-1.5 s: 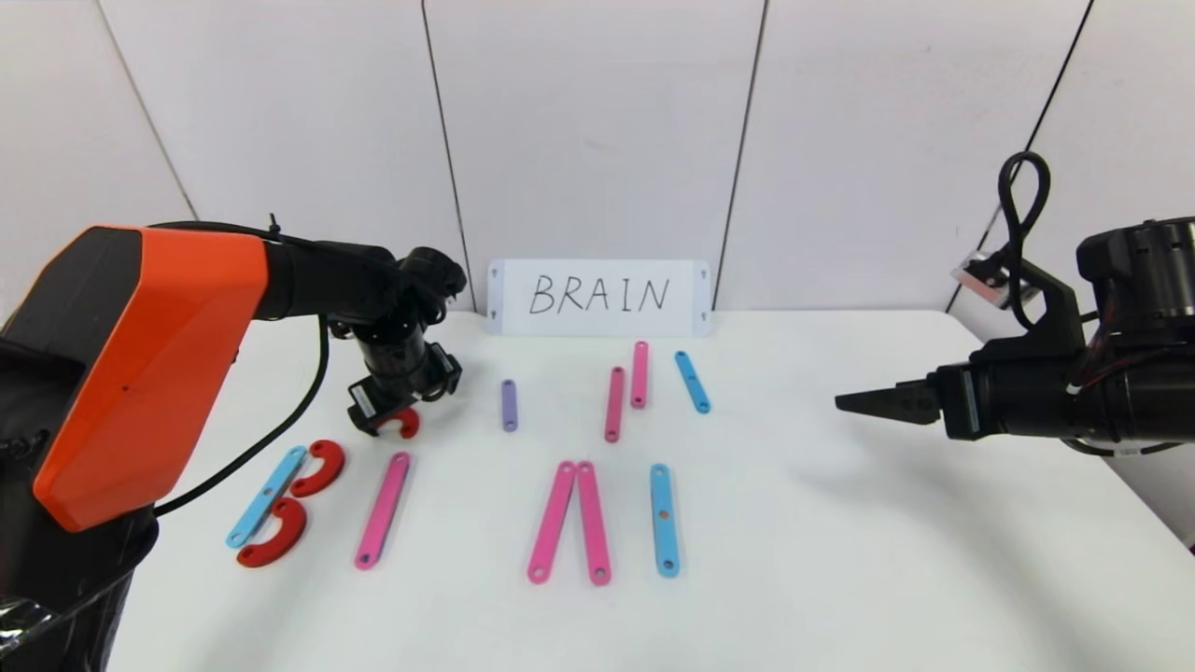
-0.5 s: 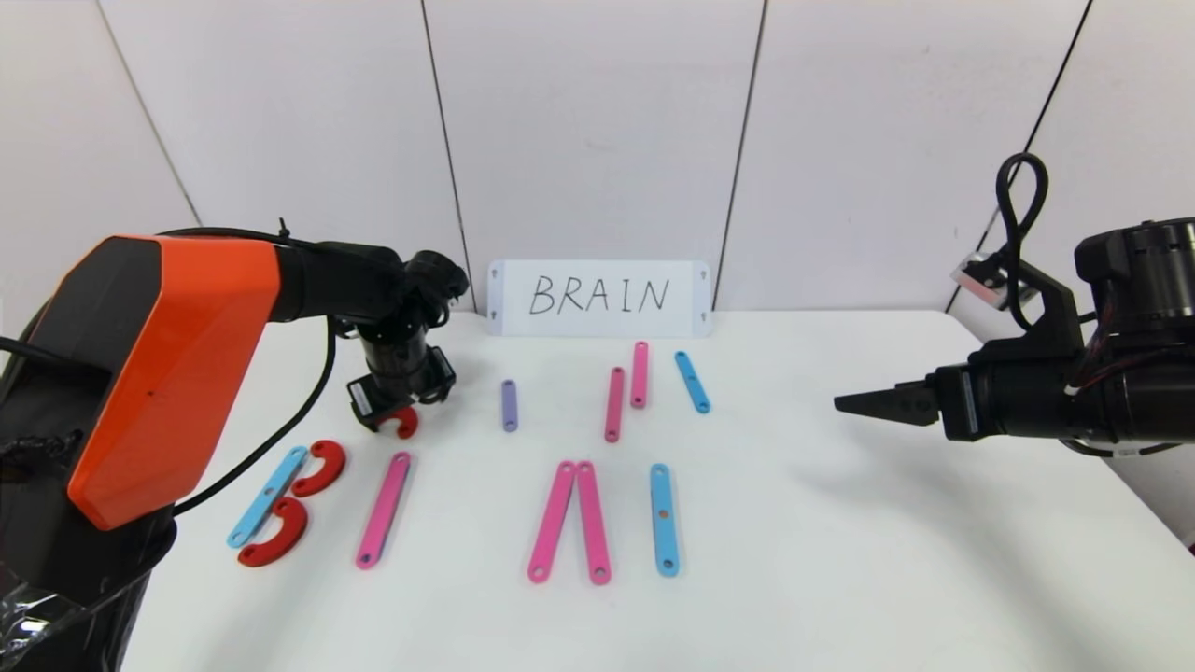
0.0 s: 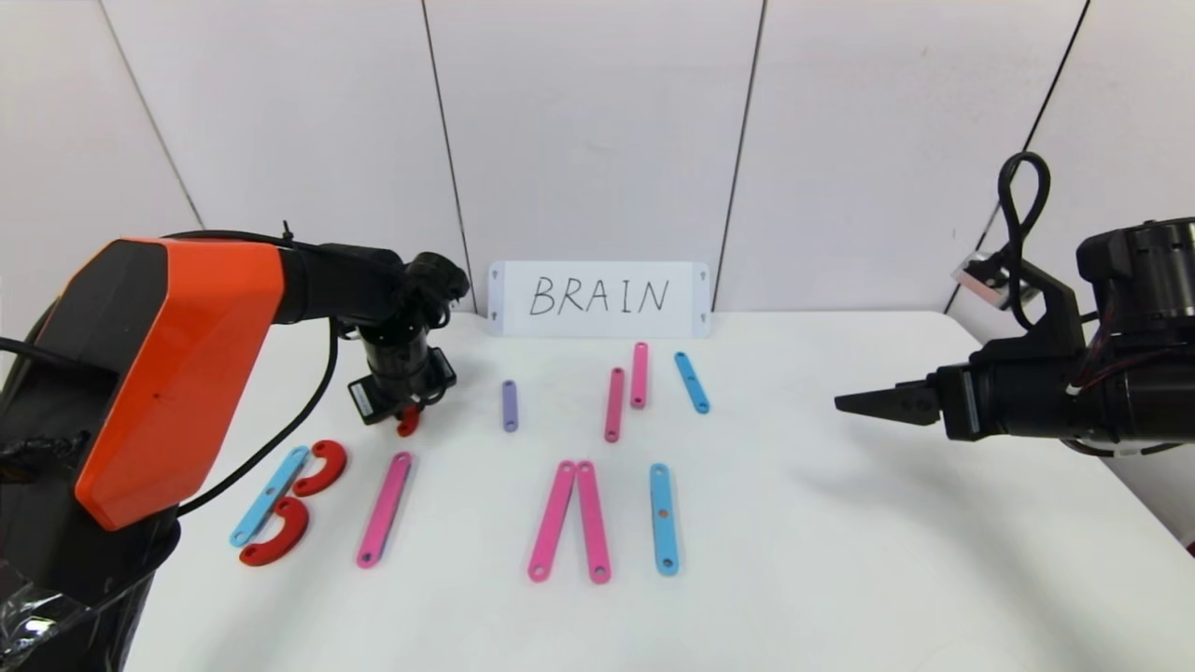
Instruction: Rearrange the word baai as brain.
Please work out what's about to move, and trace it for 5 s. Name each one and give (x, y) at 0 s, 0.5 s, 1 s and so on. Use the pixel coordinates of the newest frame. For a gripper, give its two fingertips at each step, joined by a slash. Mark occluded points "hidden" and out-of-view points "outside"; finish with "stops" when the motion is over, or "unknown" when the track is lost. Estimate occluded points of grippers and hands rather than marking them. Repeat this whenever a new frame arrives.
red curved piece: (401, 416) (403, 415) (405, 413) (425, 413) (431, 432) (432, 448) (434, 460) (435, 472) stops
robot's left gripper: (410, 421)/(420, 416) (410, 423)/(420, 419) (412, 414)/(423, 412) (431, 408)/(442, 408) (438, 425)/(449, 427) (430, 460)/(440, 463) (434, 468)/(444, 472) (435, 468)/(450, 475) (422, 452)/(481, 480) (440, 410)/(511, 429) (446, 393)/(519, 396)

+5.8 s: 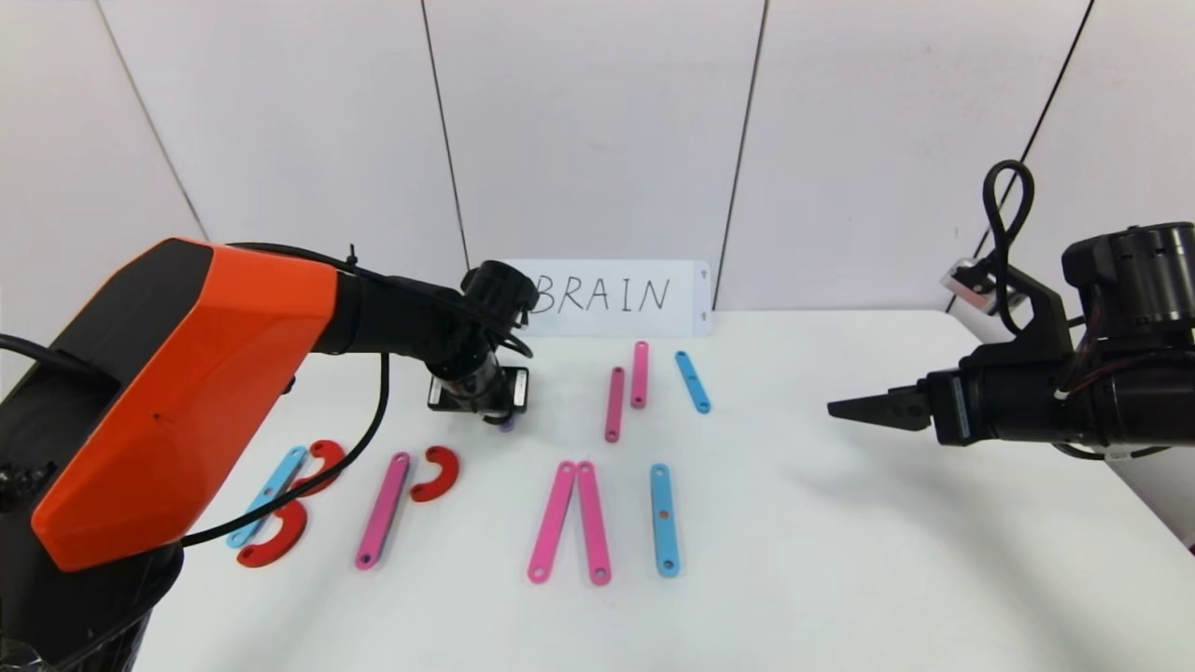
short purple strip: (508, 405) (497, 404) (495, 396) (472, 403) (443, 450) (435, 496) (429, 524) (428, 533) stops
robot's left gripper: (468, 402)/(512, 404) (486, 405)/(496, 405) (485, 394)/(495, 394) (460, 401)/(471, 398) (431, 445)/(444, 441) (425, 492)/(439, 487) (422, 519)/(435, 513) (418, 529)/(431, 523) (419, 533)/(432, 526) (413, 534)/(433, 522) (392, 541)/(470, 495)

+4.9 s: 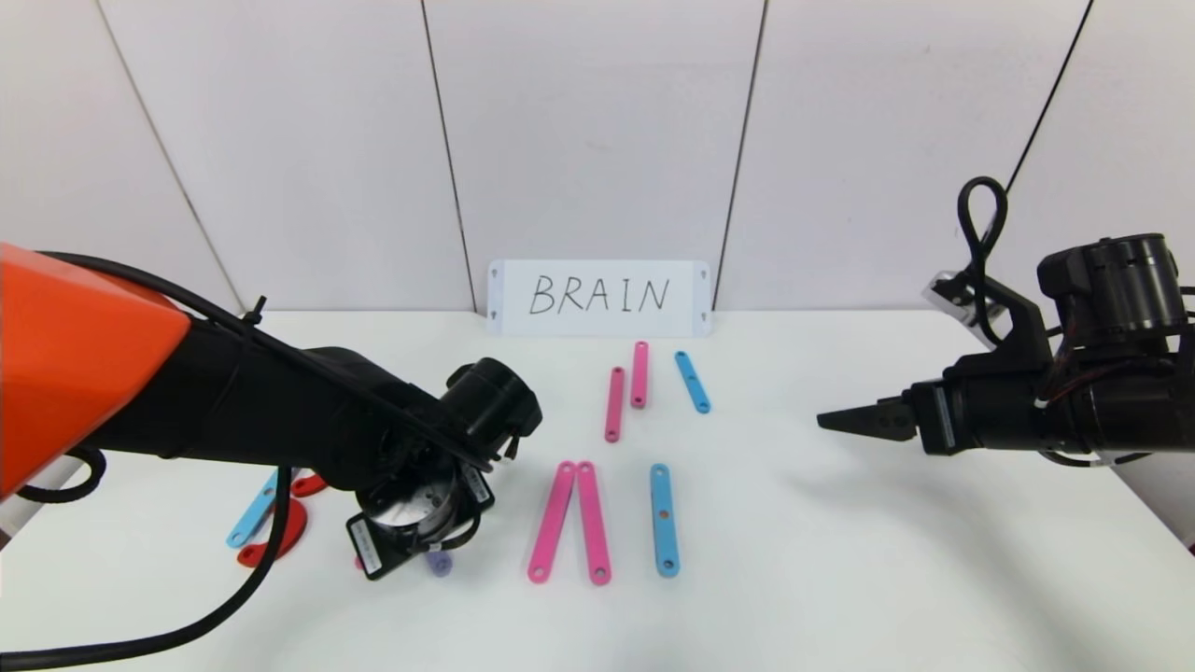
robot's left gripper: (393, 543)/(464, 501) (393, 531)/(482, 480) (396, 488)/(494, 461) (379, 390)/(461, 395) (310, 333)/(391, 333) (270, 300)/(348, 302) (300, 315)/(372, 315) (307, 316)/(377, 316) (313, 318)/(384, 319) stops
robot's right gripper: (832, 416)/(889, 405) (833, 416)/(890, 404) (832, 417)/(888, 404) (825, 417)/(885, 402) (769, 374)/(842, 357) (688, 340)/(769, 329) (622, 345)/(696, 337) (602, 356)/(670, 350) (605, 360)/(671, 357) (617, 359)/(683, 359) (626, 358)/(691, 359)

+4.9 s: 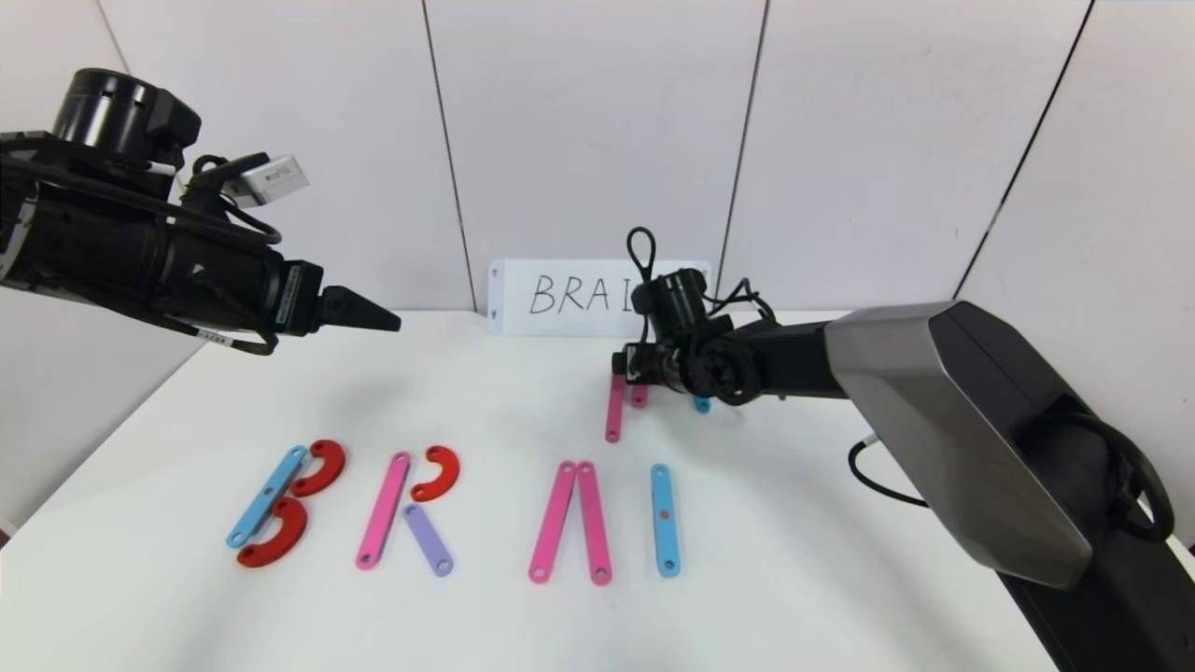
long pink strip: (640, 373) (640, 373) (640, 373) (643, 373) (652, 373) (661, 371) (668, 360) (710, 376) (745, 417) (745, 461) (741, 484)
robot's right gripper: (624, 358)/(689, 359) (628, 358)/(693, 360) (636, 357)/(701, 359) (637, 360)/(699, 361) (652, 366)/(673, 366) (657, 367)/(667, 367) (661, 355)/(672, 355) (703, 357)/(715, 358) (745, 407)/(758, 409) (738, 449)/(751, 449) (735, 469)/(748, 470)

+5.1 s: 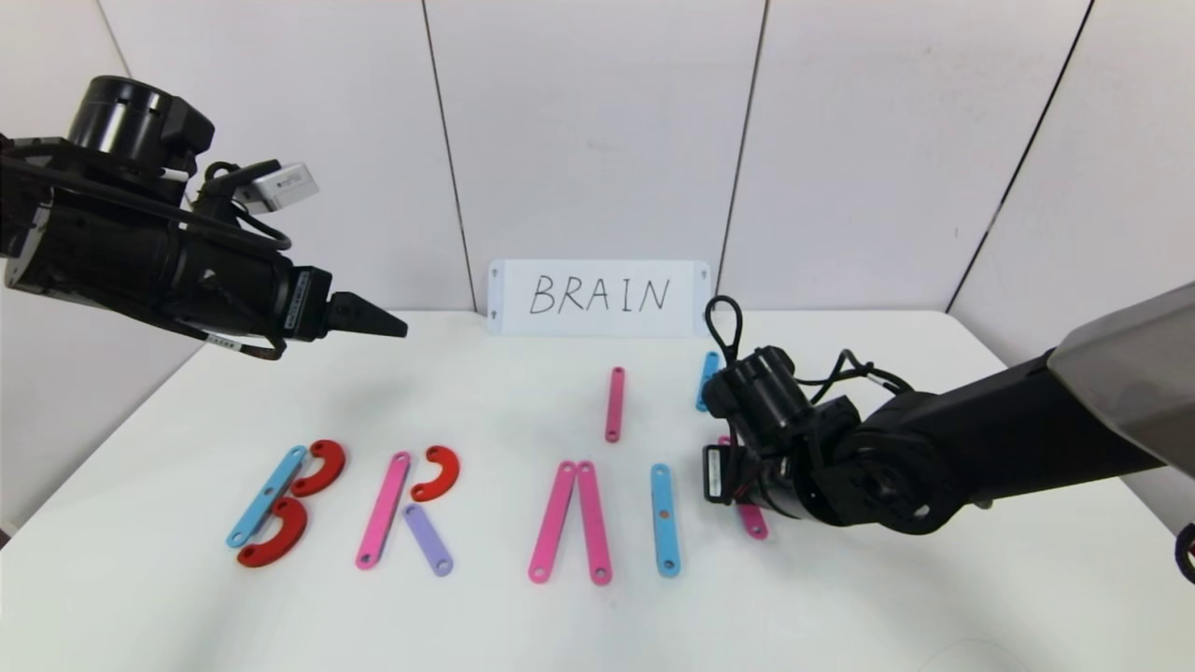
long blue strip: (708, 381) (708, 381) (708, 381) (708, 381) (708, 381) (708, 381) (708, 381) (707, 381) (702, 381) (715, 386) (738, 397)
robot's right gripper: (735, 470)/(747, 470) (737, 475)/(750, 476) (741, 480)/(757, 480) (715, 472)/(781, 474) (691, 409)/(773, 411) (688, 381)/(761, 381) (679, 382)/(747, 382) (697, 385)/(726, 385) (707, 386)/(716, 386) (713, 382)/(722, 382) (741, 394)/(752, 393)

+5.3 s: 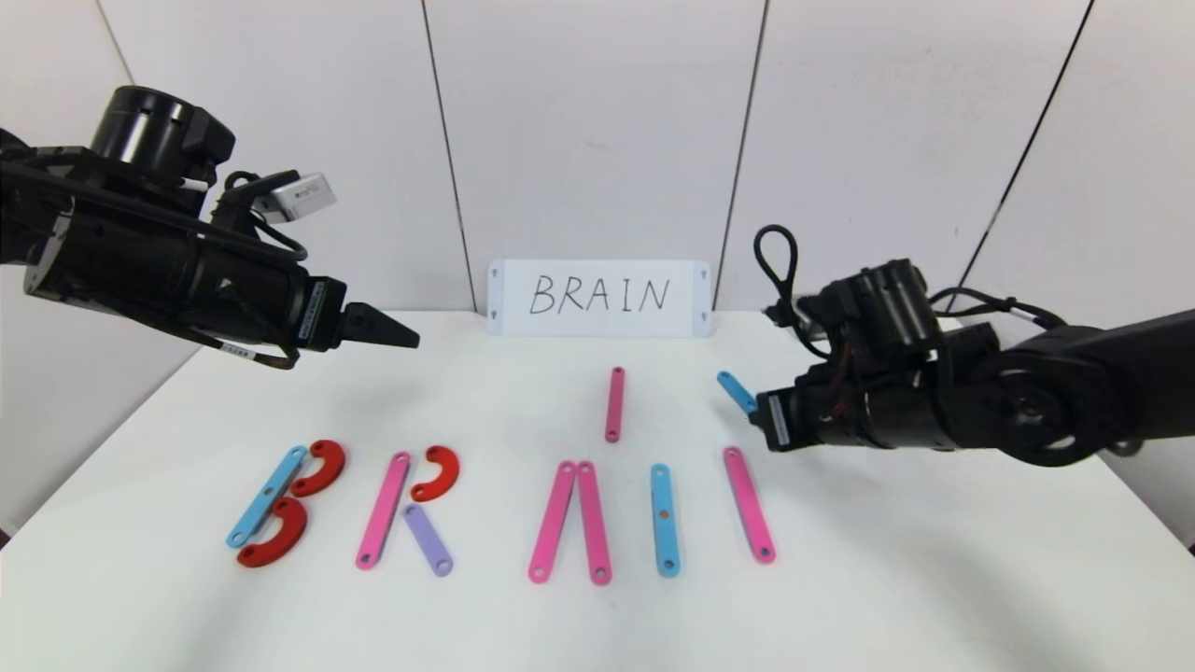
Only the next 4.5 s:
long blue strip: (751, 403) (776, 444) (784, 474) (790, 485) stops
robot's right gripper: (770, 420)/(780, 417) (791, 464)/(800, 460) (798, 485)/(807, 481) (802, 494)/(811, 490) (805, 494)/(814, 490) (798, 494)/(816, 485) (783, 488)/(843, 460) (757, 424)/(824, 400) (664, 380)/(736, 363) (609, 383)/(680, 368)

